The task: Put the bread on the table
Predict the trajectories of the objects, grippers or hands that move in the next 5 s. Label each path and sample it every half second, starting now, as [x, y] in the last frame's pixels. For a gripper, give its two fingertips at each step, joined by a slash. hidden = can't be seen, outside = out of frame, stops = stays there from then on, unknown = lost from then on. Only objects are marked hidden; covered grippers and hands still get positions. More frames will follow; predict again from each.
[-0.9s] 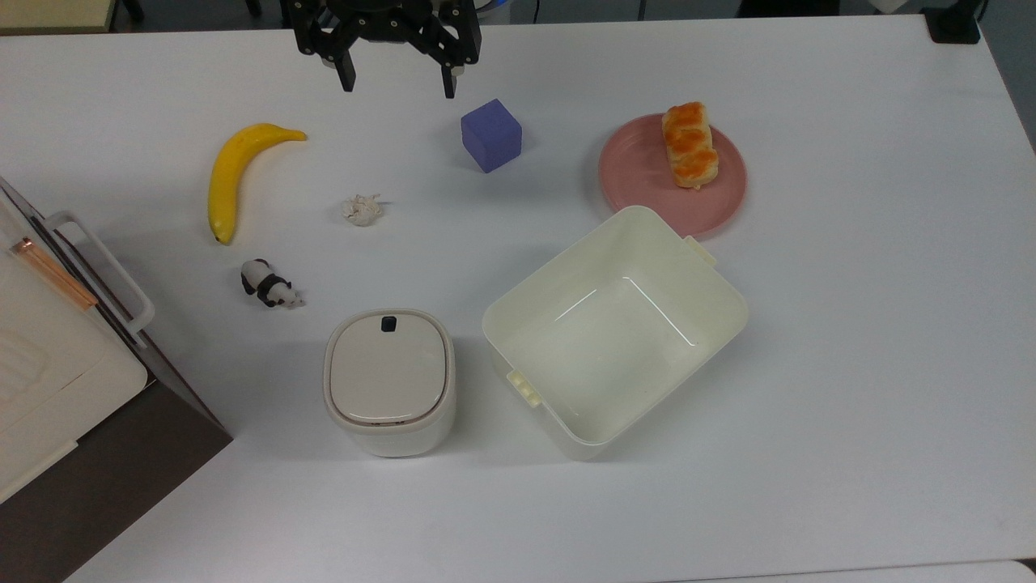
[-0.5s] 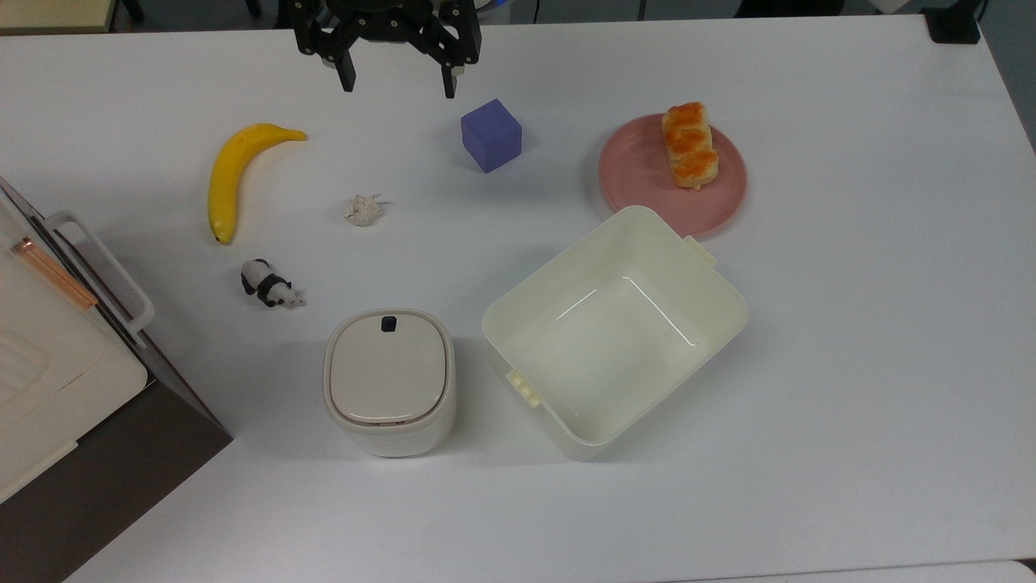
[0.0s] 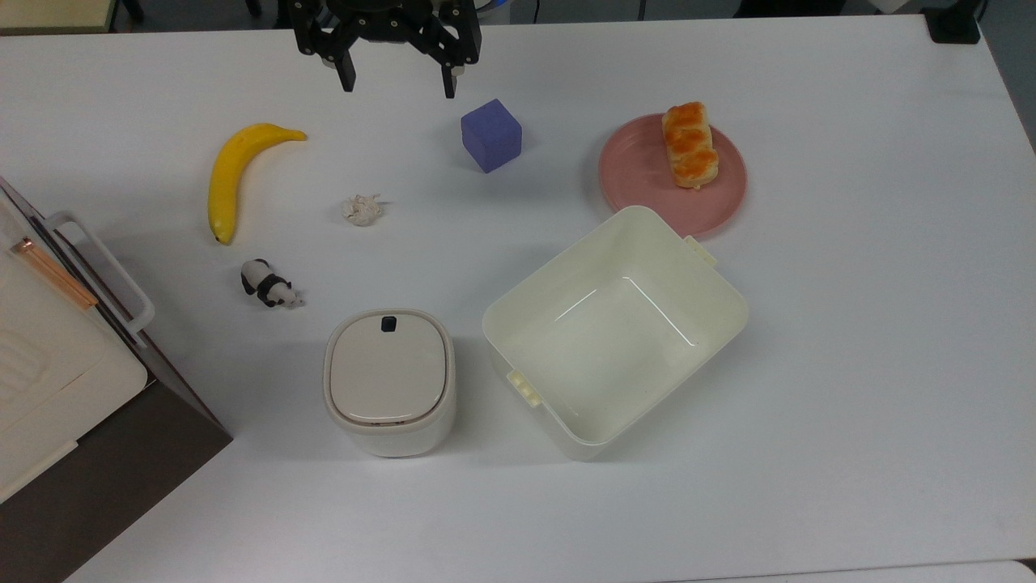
gripper: [354, 85]/[446, 90] [350, 85]/[443, 90] [356, 85]/[449, 87] [408, 70]/[499, 62] [494, 85]/[578, 66] [622, 117]/[691, 94] [649, 91]/[716, 83] [646, 120]/[710, 115] [664, 127]/[725, 123] [672, 132]/[708, 129] [685, 134]/[693, 134]

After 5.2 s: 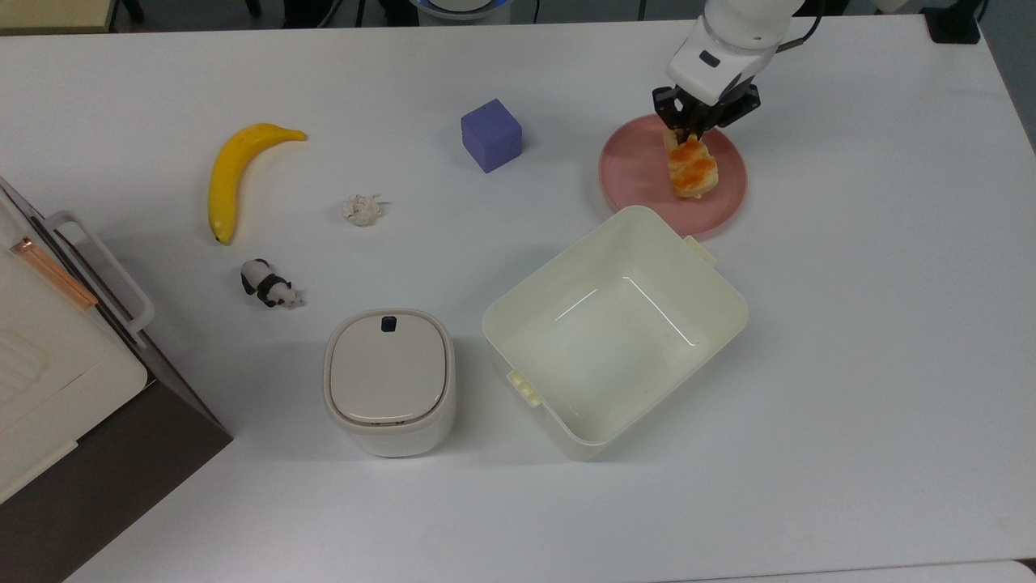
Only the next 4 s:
golden bread roll: [690, 157] [643, 156] [532, 169] [453, 216] [459, 237] stops
gripper: [684, 140]/[693, 139] [639, 125]/[649, 124] [526, 142]/[535, 141] [436, 201]/[446, 202] [410, 224]/[460, 225] [385, 149]/[475, 153] [383, 125]/[476, 129] stops

